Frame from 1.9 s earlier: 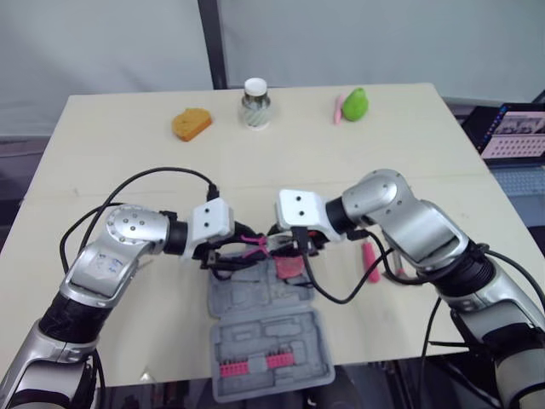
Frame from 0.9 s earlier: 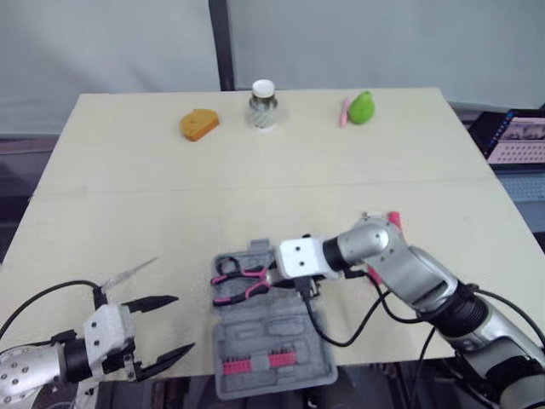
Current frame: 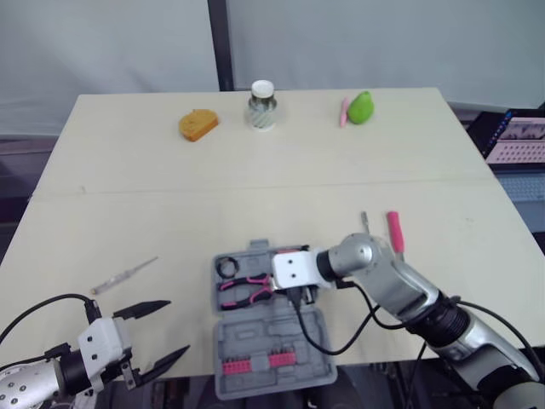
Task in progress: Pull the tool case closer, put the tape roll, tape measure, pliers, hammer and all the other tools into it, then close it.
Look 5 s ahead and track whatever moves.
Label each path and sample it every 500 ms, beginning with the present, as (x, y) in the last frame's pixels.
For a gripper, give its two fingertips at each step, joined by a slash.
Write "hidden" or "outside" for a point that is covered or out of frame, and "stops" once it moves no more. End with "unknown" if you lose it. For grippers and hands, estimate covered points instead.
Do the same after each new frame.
left gripper: (171, 302)/(190, 345) (174, 297)/(192, 340) (173, 293)/(192, 335) (174, 291)/(194, 332) (175, 291)/(195, 330) (157, 290)/(180, 325) (58, 290)/(97, 306) (15, 296)/(50, 299) (91, 304)/(114, 307) (166, 313)/(179, 315) (228, 313)/(231, 316)
right gripper: (272, 282)/(275, 292) (272, 288)/(274, 298) (248, 283)/(249, 288) (240, 281)/(240, 285) (241, 283)/(242, 287) (265, 282)/(263, 286) (385, 267)/(368, 277) (453, 270)/(427, 280) (406, 284)/(388, 291) (358, 297)/(349, 302) (320, 302)/(318, 305)

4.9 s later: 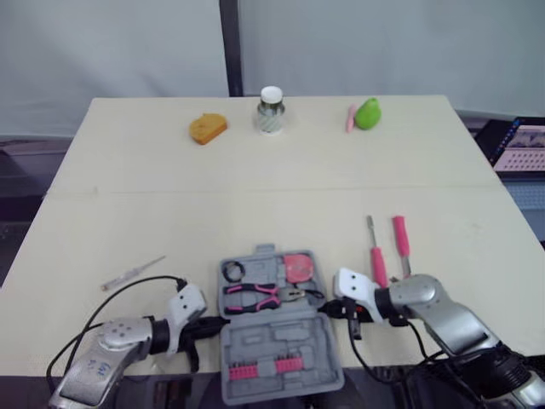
pink and black pliers: (260, 297) (265, 271) (264, 263) stops
grey tool case: (278, 323) (279, 295) (276, 287) stops
black tape roll: (233, 272) (239, 246) (240, 239) stops
pink tape measure: (298, 268) (301, 245) (301, 241) stops
left gripper: (227, 320)/(230, 322) (232, 289)/(235, 291) (230, 279)/(233, 282) (229, 273)/(232, 276) (229, 274)/(232, 276) (228, 275)/(232, 277) (228, 275)/(232, 278) (228, 276)/(232, 278) (214, 273)/(217, 277) (107, 269)/(131, 275) (19, 268)/(60, 275)
right gripper: (320, 308)/(318, 310) (320, 282)/(318, 285) (318, 277)/(315, 280) (316, 274)/(313, 277) (316, 274)/(313, 277) (316, 274)/(313, 277) (316, 274)/(313, 277) (315, 274)/(313, 277) (328, 276)/(326, 278) (418, 251)/(402, 260) (486, 236)/(459, 248)

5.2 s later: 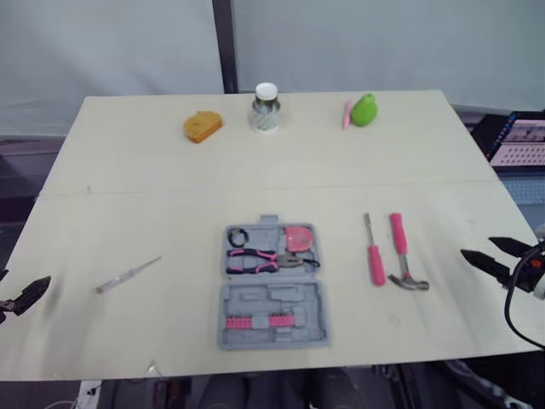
clear tester screwdriver: (127, 275) (123, 277) (123, 277) (144, 272) (184, 275) (243, 285) (260, 280) (268, 286) stops
left gripper: (9, 270)/(51, 276) (105, 266)/(126, 293) (118, 260)/(134, 283) (141, 264)/(150, 277) (183, 272)/(186, 278) (239, 283)/(242, 289) (247, 280)/(249, 285) (260, 284)/(262, 289) (265, 284)/(266, 289) stops
right gripper: (488, 239)/(461, 250) (353, 213)/(341, 245) (322, 216)/(316, 256) (319, 224)/(314, 268) (324, 234)/(322, 282) (338, 247)/(338, 296) (340, 256)/(337, 305) (348, 262)/(345, 309) stops

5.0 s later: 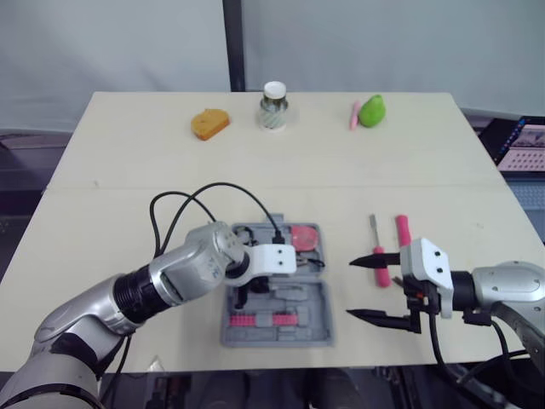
left gripper: (267, 286)/(267, 291) (267, 286)/(267, 291) (269, 273)/(269, 297) (268, 271)/(271, 289) (274, 273)/(276, 280) (272, 280)/(273, 284) (271, 275)/(273, 279) stops

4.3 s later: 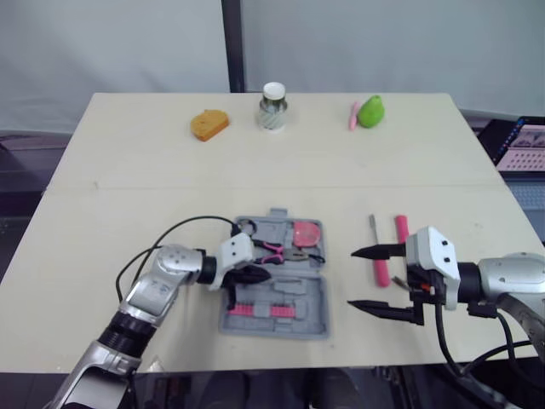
pink-handled hammer: (407, 255) (406, 255) (406, 255) (405, 256) (405, 255) (404, 255) (404, 255) (404, 255) (407, 255) (408, 254) (398, 232)
left gripper: (270, 273)/(272, 277) (270, 275)/(272, 279) (270, 277)/(272, 280) (270, 279)/(272, 282) (204, 266)/(214, 275) (103, 259)/(130, 276) (131, 254)/(156, 276) (251, 227)/(261, 267) (299, 230)/(305, 274) (302, 226)/(308, 270) (282, 225)/(289, 268)
right gripper: (350, 254)/(347, 302) (350, 254)/(347, 302) (351, 255)/(347, 302) (351, 256)/(347, 302) (396, 248)/(383, 282) (466, 247)/(441, 261) (463, 251)/(439, 259) (425, 257)/(412, 261) (411, 265)/(400, 269) (408, 268)/(401, 274) (401, 247)/(397, 254)

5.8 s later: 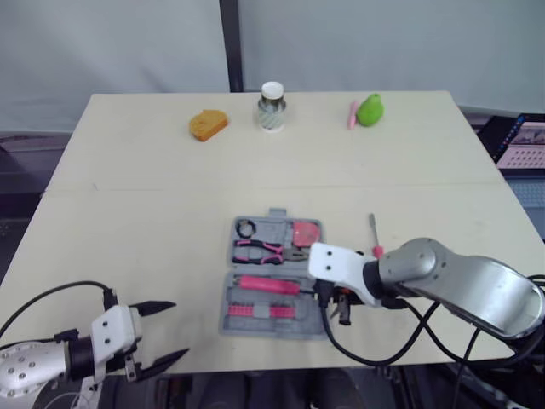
pink-handled hammer: (295, 289) (290, 288) (277, 293) (274, 295) (272, 296) (271, 296) (270, 297) (269, 297) (272, 298) (271, 301) (271, 303)
black tape roll: (246, 228) (243, 229) (240, 229) (240, 229) (240, 229) (240, 229) (239, 229) (238, 230) (240, 230) (240, 234) (240, 238)
pink tape measure: (306, 234) (302, 233) (300, 233) (300, 233) (300, 233) (300, 233) (299, 234) (297, 234) (300, 234) (299, 238) (297, 242)
left gripper: (176, 304)/(190, 349) (181, 310)/(198, 354) (181, 306)/(200, 349) (181, 304)/(200, 346) (181, 302)/(200, 345) (182, 302)/(201, 344) (185, 299)/(204, 341) (186, 291)/(206, 332) stops
right gripper: (314, 287)/(313, 294) (301, 285)/(300, 292) (287, 289)/(286, 296) (284, 291)/(283, 298) (281, 292)/(280, 299) (283, 286)/(283, 305) (281, 281)/(281, 307) (266, 291)/(265, 294) (264, 291)/(263, 295) (264, 294)/(263, 297) (263, 297)/(262, 300)

